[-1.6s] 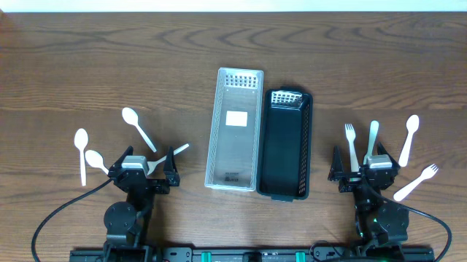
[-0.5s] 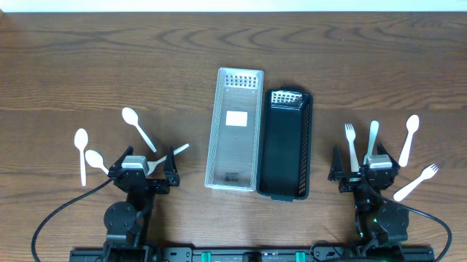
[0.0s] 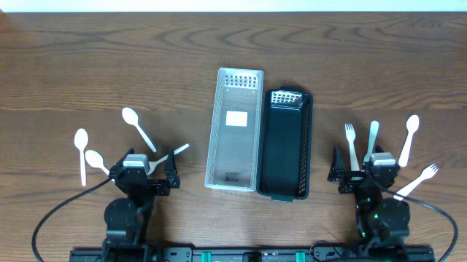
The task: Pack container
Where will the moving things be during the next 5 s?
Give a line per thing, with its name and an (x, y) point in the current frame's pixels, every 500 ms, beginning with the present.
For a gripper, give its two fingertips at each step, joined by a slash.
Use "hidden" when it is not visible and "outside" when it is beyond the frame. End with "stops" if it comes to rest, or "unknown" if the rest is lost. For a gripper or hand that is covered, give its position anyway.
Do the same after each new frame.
black plastic basket: (285, 144) (285, 144) (285, 144) (284, 144) (281, 142) (280, 142) (280, 142) (280, 142) (279, 136) (279, 130) (279, 129)
robot's left gripper: (133, 149)/(171, 151) (122, 144)/(164, 144) (124, 147)/(165, 147) stops
robot's right gripper: (337, 148)/(376, 147) (349, 146)/(393, 144) (346, 125)/(346, 125) (316, 130)/(316, 130) (302, 110)/(302, 110) (324, 112)/(330, 112) (326, 162)/(327, 162) (295, 199)/(296, 199) (287, 203)/(290, 201) (286, 196)/(288, 195) (292, 146)/(316, 138)

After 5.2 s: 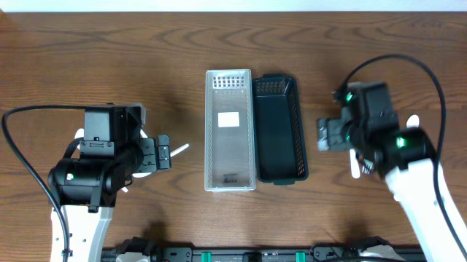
white plastic fork: (352, 150) (352, 150) (352, 150) (352, 150) (350, 151) (347, 151) (344, 151) (328, 120) (298, 108) (285, 135) (280, 146)
robot's right gripper: (323, 127)/(358, 124) (332, 128)/(366, 128) (325, 130)/(357, 131) (331, 133)/(357, 135) (337, 133)/(352, 135) (338, 133)/(350, 134) (341, 133)/(348, 133) (340, 121)/(348, 122) (291, 84)/(300, 83) (275, 127)/(285, 126) (281, 86)/(307, 86)

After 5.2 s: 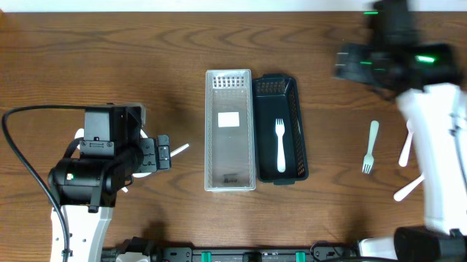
mint green plastic fork: (371, 147) (371, 147) (371, 147) (371, 147) (370, 147) (370, 141) (344, 109) (294, 84) (273, 114) (265, 127) (265, 127)
robot's right gripper: (349, 64)/(382, 73) (365, 131)/(395, 148) (352, 149)/(381, 165) (351, 151)/(379, 165) (358, 156)/(371, 162) (361, 157)/(368, 160) (352, 96)/(359, 98) (281, 115)/(289, 115) (271, 132)/(287, 131) (341, 65)/(372, 75) (405, 106)/(438, 125)

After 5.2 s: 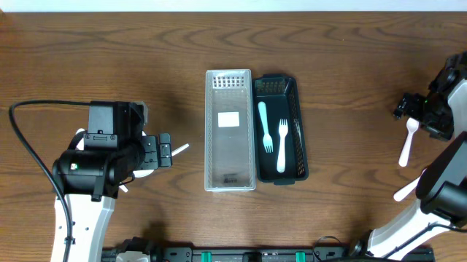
white plastic spoon: (409, 140) (409, 140) (406, 139) (403, 139) (399, 138) (354, 91) (288, 109) (273, 125) (272, 134) stops
robot's right gripper: (398, 119)/(431, 136) (389, 128)/(420, 143) (387, 130)/(414, 143) (396, 134)/(405, 138) (398, 136)/(400, 137) (365, 84)/(368, 85) (277, 103)/(280, 102) (267, 123)/(276, 123) (317, 81)/(328, 84) (451, 112)/(466, 138) (435, 157)/(448, 183)

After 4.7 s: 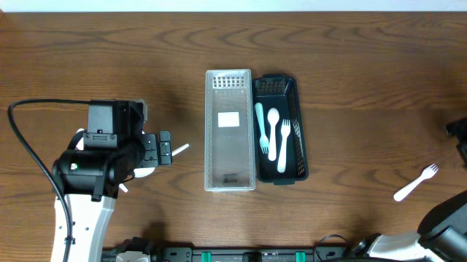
white plastic fork: (417, 183) (417, 183) (417, 183) (413, 180) (409, 178) (402, 166) (348, 109) (298, 124) (277, 130) stops
robot's left gripper: (127, 144)/(167, 143) (127, 144)/(167, 143) (127, 144)/(167, 143) (127, 143)/(167, 142) (127, 143)/(167, 142) (127, 143)/(167, 142) (127, 142)/(167, 142) (127, 142)/(167, 142) (127, 143)/(167, 141) (122, 148)/(163, 145) (128, 129)/(161, 152)
robot's right gripper: (451, 138)/(465, 165) (430, 159)/(443, 184) (423, 157)/(440, 182) (424, 160)/(433, 173) (425, 163)/(431, 172) (414, 155)/(419, 161) (336, 74)/(344, 75) (275, 104)/(284, 104) (271, 103)/(286, 102) (339, 55)/(357, 59) (402, 77)/(419, 86)

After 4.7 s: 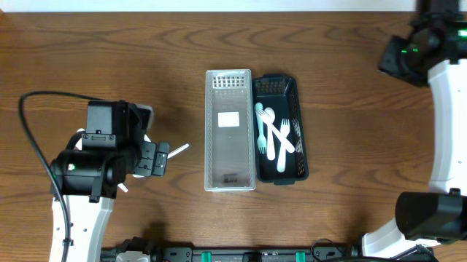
robot's left gripper: (121, 143)/(161, 153) (131, 132)/(163, 155) (141, 133)/(168, 152) (146, 147)/(171, 165) (147, 149)/(172, 167) (149, 154)/(172, 170) (153, 156)/(169, 167) (153, 157)/(167, 167) (149, 156)/(163, 166) (151, 158)/(160, 164) (155, 162)/(156, 163)
robot's right gripper: (389, 66)/(407, 74) (399, 80)/(416, 89) (396, 84)/(412, 92) (396, 80)/(414, 89) stops

